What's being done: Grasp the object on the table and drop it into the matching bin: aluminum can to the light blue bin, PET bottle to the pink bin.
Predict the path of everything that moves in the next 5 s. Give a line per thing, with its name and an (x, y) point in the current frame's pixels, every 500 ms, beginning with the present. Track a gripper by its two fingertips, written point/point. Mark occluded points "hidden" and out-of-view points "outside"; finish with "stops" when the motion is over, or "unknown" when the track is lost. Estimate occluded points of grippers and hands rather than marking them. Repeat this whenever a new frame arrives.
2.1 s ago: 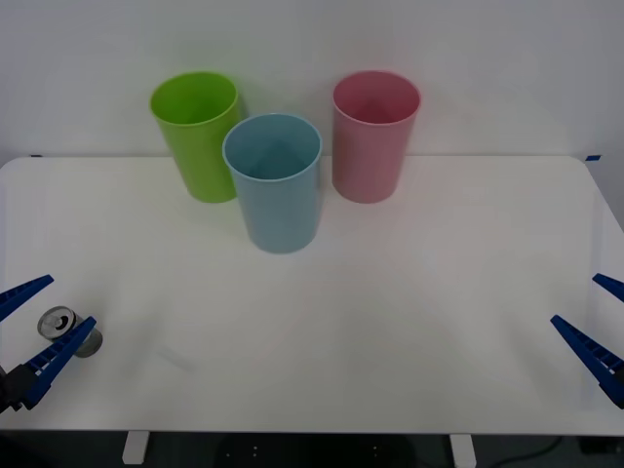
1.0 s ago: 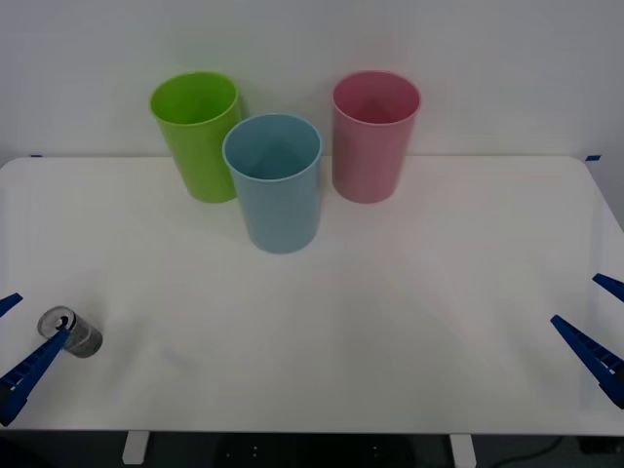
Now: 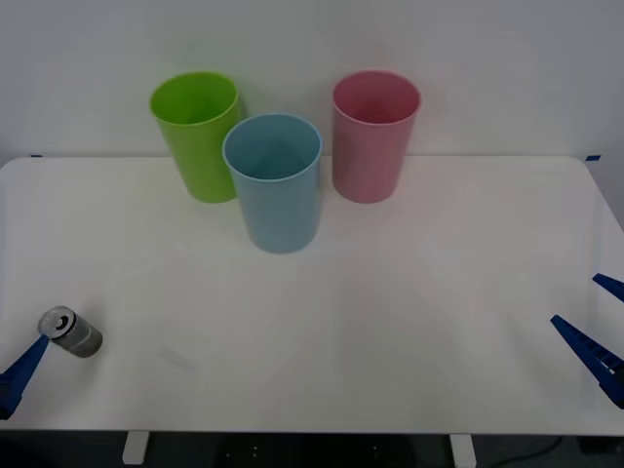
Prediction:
aluminum can: (70, 331) (70, 331) (70, 331) (70, 331) (70, 331) (70, 331) (70, 331) (70, 331) (70, 331) (74, 326) (79, 319)
robot's left gripper: (43, 340)/outside (32, 353)/outside (38, 374)/outside (58, 376)/outside (83, 364)/(26, 354) (100, 351)/(45, 343) (111, 335)/(56, 329) (118, 320)/(64, 314) (115, 318)/(72, 314) (97, 315)/(93, 315) (97, 315)/(94, 315)

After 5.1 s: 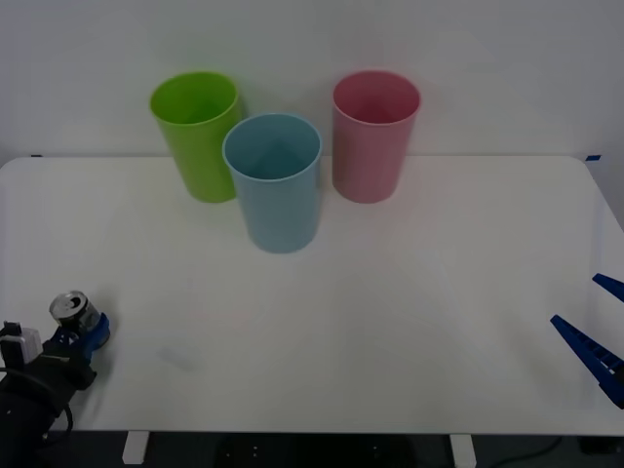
aluminum can: (80, 318) (78, 304) (72, 280) (70, 250) (99, 200) (148, 148) (189, 118) (222, 103) (255, 88) (269, 85) (288, 200)
robot's left gripper: (97, 315)/(93, 314) (98, 302)/(94, 302) (96, 274)/(92, 273) (96, 244)/(92, 243) (126, 197)/(122, 196) (177, 144)/(174, 143) (214, 106)/(211, 105) (249, 94)/(245, 93) (278, 87)/(275, 86) (289, 91)/(278, 85) (307, 96)/(261, 74)

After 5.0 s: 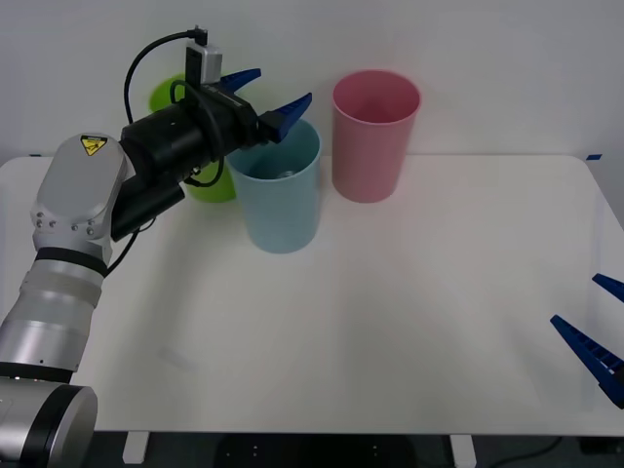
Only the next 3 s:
robot's left gripper: (307, 96)/(261, 74) (299, 95)/(254, 75) (267, 107)/(221, 86) (213, 138)/(168, 113) (139, 181)/(95, 149) (74, 239)/(26, 201) (40, 281)/outside

